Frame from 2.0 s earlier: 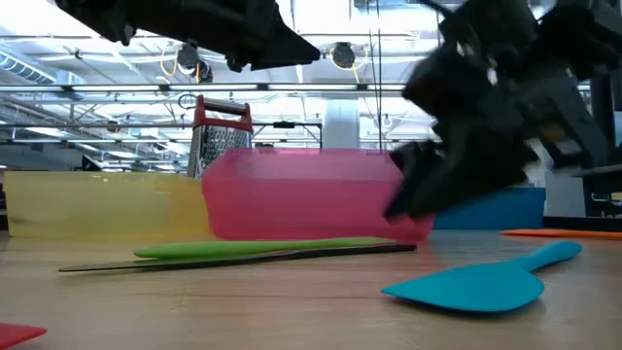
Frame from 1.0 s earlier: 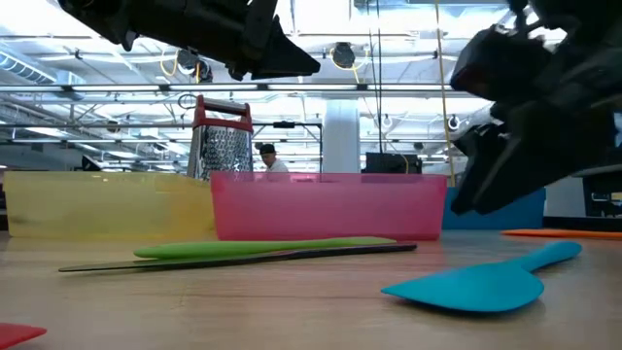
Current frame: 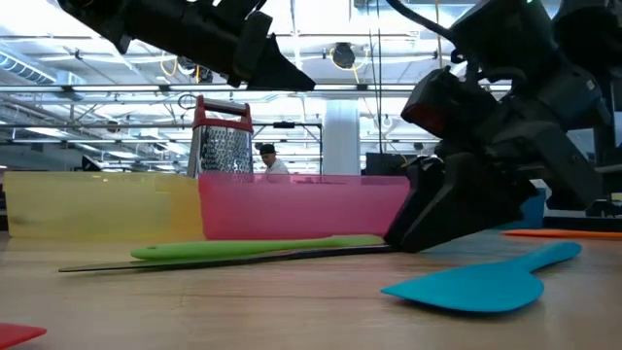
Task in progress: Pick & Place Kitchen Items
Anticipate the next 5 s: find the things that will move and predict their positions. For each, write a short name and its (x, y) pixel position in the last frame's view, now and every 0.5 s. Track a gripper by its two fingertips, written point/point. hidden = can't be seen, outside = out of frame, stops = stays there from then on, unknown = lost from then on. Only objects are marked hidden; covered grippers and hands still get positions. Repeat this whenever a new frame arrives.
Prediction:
dark metal table knife: (238, 259) (240, 262) (279, 261) (311, 261) (310, 261) (310, 261) (309, 261) (307, 259) (306, 257) (309, 243) (310, 230)
teal silicone spatula: (484, 276) (484, 276) (493, 276) (501, 275) (508, 275) (515, 274) (521, 274) (520, 274) (520, 273) (501, 269) (486, 267)
robot's left gripper: (310, 87)/(315, 86) (310, 87)/(315, 85) (309, 88)/(315, 84) (309, 87)/(315, 84) (309, 95)/(308, 83) (293, 112)/(292, 102) (281, 120)/(278, 110) (249, 117)/(238, 105) (254, 181)/(232, 170) (261, 235)/(242, 230) (266, 239)/(251, 232)
robot's right gripper: (413, 244)/(398, 241) (450, 258)/(441, 257) (500, 273)/(477, 267) (536, 252)/(508, 243) (454, 162)/(435, 162) (405, 219)/(386, 216) (409, 286)/(388, 275) (398, 296)/(395, 293) (370, 253)/(367, 250) (356, 228)/(354, 226) (350, 216)/(348, 214)

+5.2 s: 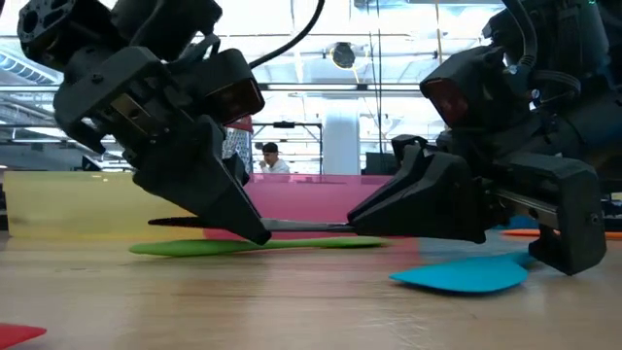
dark metal table knife: (309, 227) (300, 255) (300, 255) (298, 255) (302, 254) (315, 250) (338, 250) stops
robot's left gripper: (267, 237)/(260, 233) (273, 233)/(272, 233) (271, 232)/(270, 231) (276, 233)/(269, 225) (278, 234)/(269, 225) (277, 234)/(269, 224) (278, 232)/(272, 223) (286, 221)/(283, 207) (290, 216)/(286, 203) (289, 216)/(284, 203) (299, 216)/(295, 204)
robot's right gripper: (349, 214)/(347, 212) (347, 212)/(347, 212) (364, 181)/(352, 177) (393, 225)/(379, 225) (421, 272)/(409, 267) (440, 277)/(440, 277) (432, 246)/(420, 243) (381, 193)/(366, 190) (384, 260)/(373, 253) (400, 292)/(397, 290) (379, 256)/(376, 254)

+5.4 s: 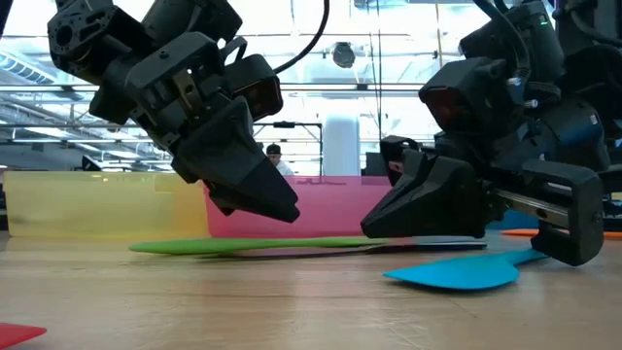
dark metal table knife: (342, 251) (343, 251) (343, 251) (335, 252) (309, 253) (304, 240) (307, 227) (321, 216) (329, 192) (307, 119) (304, 141)
robot's left gripper: (297, 216)/(292, 202) (296, 216)/(293, 201) (298, 214)/(295, 199) (300, 214)/(297, 199) (323, 183)/(323, 163) (284, 226)/(276, 199) (244, 285)/(234, 257) (258, 254)/(258, 251) (253, 212)/(253, 212) (261, 137)/(261, 137) (269, 153)/(269, 153)
robot's right gripper: (364, 229)/(364, 229) (368, 228)/(359, 223) (389, 213)/(370, 211) (403, 271)/(391, 267) (404, 301)/(400, 299) (386, 272)/(382, 270) (383, 262)/(379, 260) (363, 210)/(361, 208) (369, 72)/(355, 80) outside/(372, 15) (394, 14)/(375, 33)

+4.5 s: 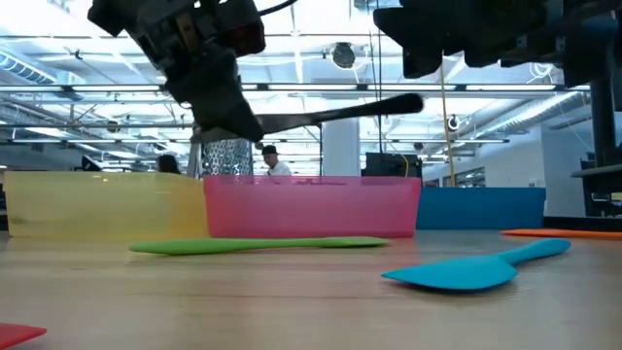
dark metal table knife: (307, 119) (304, 141) (298, 195) hidden hidden hidden hidden hidden hidden hidden hidden
robot's left gripper: (261, 137)/(261, 137) (269, 153)/(269, 153) (263, 208)/(263, 208) (273, 211)/(273, 211) (282, 202)/(282, 202) (311, 91)/(312, 89) outside outside outside outside outside
robot's right gripper: outside/(372, 15) (394, 14)/(375, 33) (394, 23)/(376, 40) (395, 25)/(377, 42) outside/(404, 21) outside outside outside outside outside outside

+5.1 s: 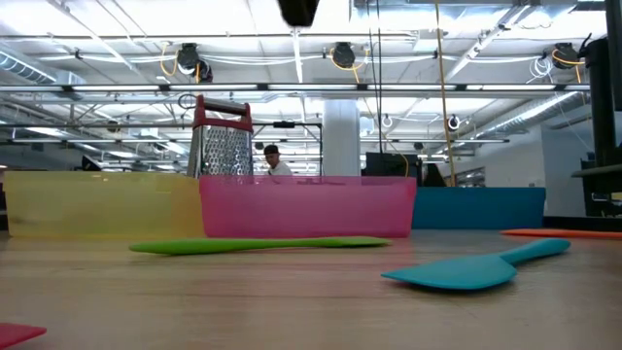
copper table knife: hidden (515, 321) (509, 307) (502, 292) (501, 288) (501, 288) (507, 286) (500, 276) (498, 277) (468, 230) (431, 169)
robot's left gripper: outside (425, 48)/outside (416, 256)/(456, 174) (419, 264)/(450, 209) (388, 259)/(421, 228) (411, 307)/(457, 281) (438, 297)/(464, 283) (445, 290)/(467, 276) (460, 278)/(464, 276) (463, 274)/(464, 273) (466, 176)/(466, 175)
robot's right gripper: outside outside outside outside/(606, 241) outside/(607, 240) outside/(613, 241) (616, 238)/(593, 231) (606, 217)/(584, 210) (560, 197)/(555, 195) (565, 117)/(546, 119) outside

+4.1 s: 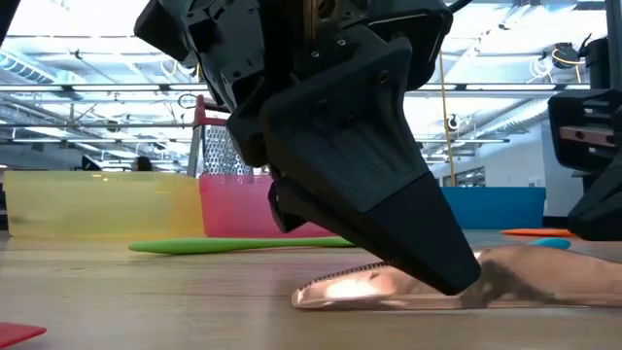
copper table knife: (498, 278) (460, 218) (423, 157) (387, 101) (337, 146) (301, 179) (304, 207) hidden hidden hidden hidden
robot's left gripper: (462, 277)/(465, 275) (463, 272)/(464, 272) (462, 132)/(462, 132) (337, 88)/(337, 88) (293, 134)/(293, 134) (264, 159)/(264, 159) (279, 186)/(279, 186) (267, 200)/(269, 201) (287, 192)/(288, 193) (314, 154)/(316, 154) (305, 41)/(306, 34)
robot's right gripper: (559, 196)/(558, 196) (576, 83)/(553, 88) outside outside outside outside outside outside (601, 32)/(537, 57) (551, 125)/(499, 135) (534, 207)/(497, 201)

